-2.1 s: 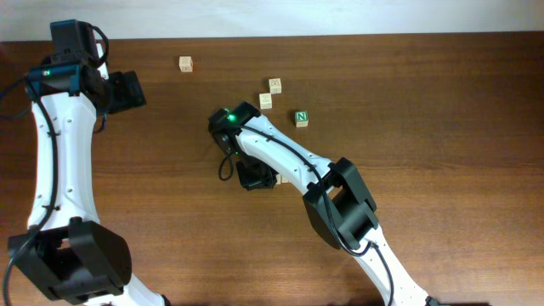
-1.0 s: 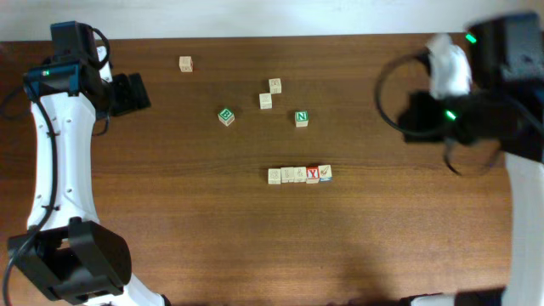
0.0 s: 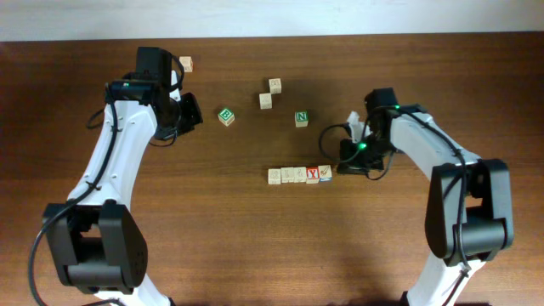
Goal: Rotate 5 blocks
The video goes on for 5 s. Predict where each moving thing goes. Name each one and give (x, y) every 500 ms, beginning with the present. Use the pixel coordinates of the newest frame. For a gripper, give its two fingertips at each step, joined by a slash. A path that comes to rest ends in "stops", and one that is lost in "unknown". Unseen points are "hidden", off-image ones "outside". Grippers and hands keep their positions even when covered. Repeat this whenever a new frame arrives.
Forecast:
plain wooden picture block: (275, 176) (262, 176) (255, 177) (255, 177) (256, 177) (257, 177) (255, 176) (250, 175) (244, 174) (250, 174) (259, 174)
plain wooden letter block: (287, 175) (275, 176) (268, 176) (268, 176) (268, 176) (269, 176) (267, 174) (263, 173) (256, 173) (261, 173) (271, 172)
cream wooden engraved block: (300, 174) (288, 176) (280, 177) (280, 177) (280, 177) (282, 176) (280, 174) (275, 172) (268, 172) (274, 174) (285, 176)
red Y block: (313, 175) (301, 177) (293, 178) (293, 178) (293, 178) (294, 177) (292, 175) (287, 173) (281, 172) (288, 173) (299, 173)
red 9 picture block: (325, 173) (313, 175) (306, 176) (306, 176) (306, 176) (307, 176) (305, 173) (300, 170) (294, 170) (322, 173) (354, 176)
robot's left gripper: (193, 123)/(193, 123) (194, 124)/(195, 123) (227, 157)/(227, 157) (243, 167)/(243, 167) (246, 174)/(246, 174) (249, 177)/(249, 177) (248, 175)/(248, 175) (241, 175)/(241, 175) (241, 175)/(241, 175) (249, 177)/(249, 177) (250, 177)/(250, 177)
robot's right gripper: (337, 171)/(337, 171) (316, 176)/(316, 176) (314, 177)/(314, 177) (314, 176)/(314, 176) (314, 176)/(314, 176) (315, 176)/(315, 176) (313, 173)/(313, 173) (304, 170)/(304, 170) (303, 170)/(303, 170) (279, 172)/(279, 172) (314, 158)/(314, 158)

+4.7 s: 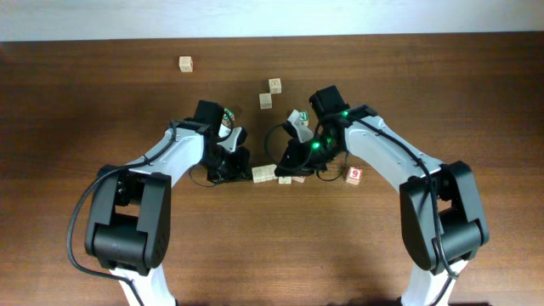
red 9 picture block: (354, 176) (354, 176) (354, 176) (354, 176) (337, 178) (333, 180) (332, 180) (325, 177) (321, 176) (314, 175) (308, 172)
robot's right gripper: (277, 174)/(277, 174) (347, 163)/(347, 163) (357, 178)/(358, 178) (370, 172)/(370, 172) (342, 170)/(342, 170) (328, 172)/(328, 172) (351, 184)/(351, 184) (330, 184)/(330, 184) (332, 179)/(333, 179) (319, 178)/(319, 178) (313, 177)/(313, 177)

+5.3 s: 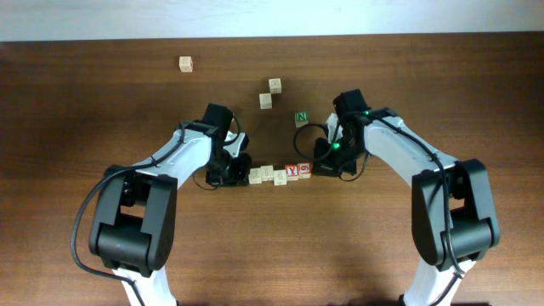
robot's left gripper: (245, 183)/(245, 183) (228, 161)/(228, 161) (213, 153)/(213, 153) (213, 153)/(213, 153) (213, 153)/(213, 153) (213, 153)/(213, 153) (214, 149)/(214, 149) stops
robot's right gripper: (313, 172)/(313, 172) (291, 184)/(291, 184) (281, 193)/(281, 193) (279, 184)/(280, 184) (280, 172)/(281, 172) (349, 124)/(391, 137) (355, 123)/(396, 137) stops

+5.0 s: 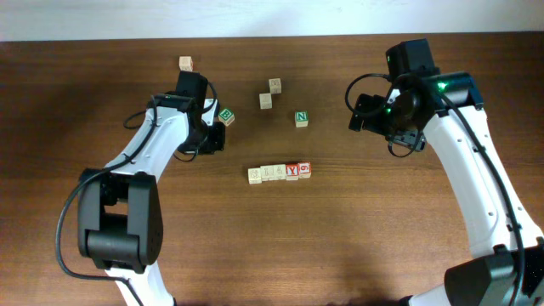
robot's left gripper: (214, 148)/(214, 148) (214, 148)/(214, 148) (214, 147)/(214, 147) (196, 116)/(196, 116) (182, 116)/(182, 116) (182, 116)/(182, 116) (182, 116)/(182, 116) (184, 114)/(184, 114) (185, 107)/(185, 107) stops
robot's right gripper: (355, 123)/(396, 137) (350, 111)/(391, 125) (350, 111)/(359, 113) (272, 138)/(272, 138) (262, 157)/(262, 157) (264, 162)/(264, 162) (263, 164)/(263, 164) (277, 150)/(277, 150) (278, 158)/(278, 158) (276, 161)/(276, 161) (277, 163)/(277, 163)

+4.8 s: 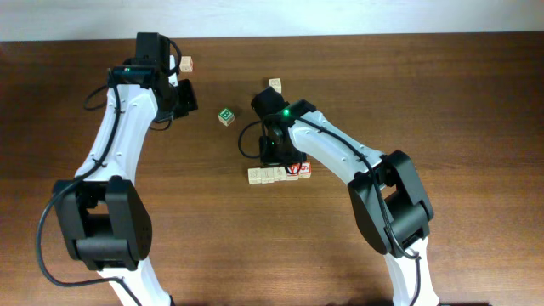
robot's left gripper: (185, 107)/(185, 107) (185, 106)/(185, 106) (190, 107)/(190, 107) (191, 106)/(191, 106) (191, 106)/(191, 106) (191, 106)/(191, 106) (191, 117)/(191, 117) (189, 117)/(189, 117) (189, 117)/(189, 117) (194, 124)/(194, 124) (217, 158)/(217, 158)
robot's right gripper: (276, 163)/(277, 163) (285, 149)/(285, 149) (307, 149)/(307, 149) (301, 151)/(301, 151) (302, 160)/(302, 160) (305, 151)/(305, 151) (332, 122)/(332, 122) (320, 168)/(320, 168) (310, 173)/(311, 173) (328, 144)/(329, 144) (322, 155)/(323, 155)

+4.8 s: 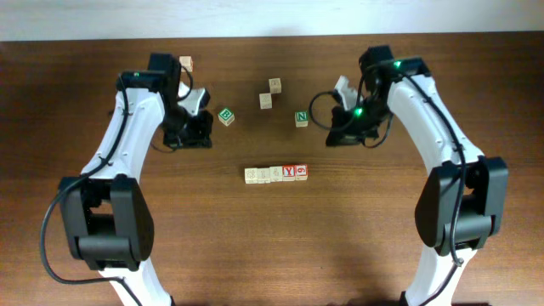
robot's left gripper: (211, 145)/(211, 145) (223, 174)/(223, 174) (239, 173)/(239, 173) (239, 174)/(239, 174) (242, 174)/(242, 174) (244, 174)/(244, 174) (243, 174)/(243, 174) (244, 174)/(244, 174) (243, 174)/(243, 174) (240, 173)/(240, 173) (238, 174)/(238, 174)
robot's right gripper: (326, 145)/(326, 145) (319, 172)/(319, 172) (318, 175)/(318, 175) (318, 175)/(318, 175) (317, 175)/(318, 175) (316, 171)/(316, 171) (313, 172)/(314, 172) (312, 172)/(313, 172) (309, 174)/(309, 174) (305, 172)/(306, 172) (303, 171)/(303, 171)

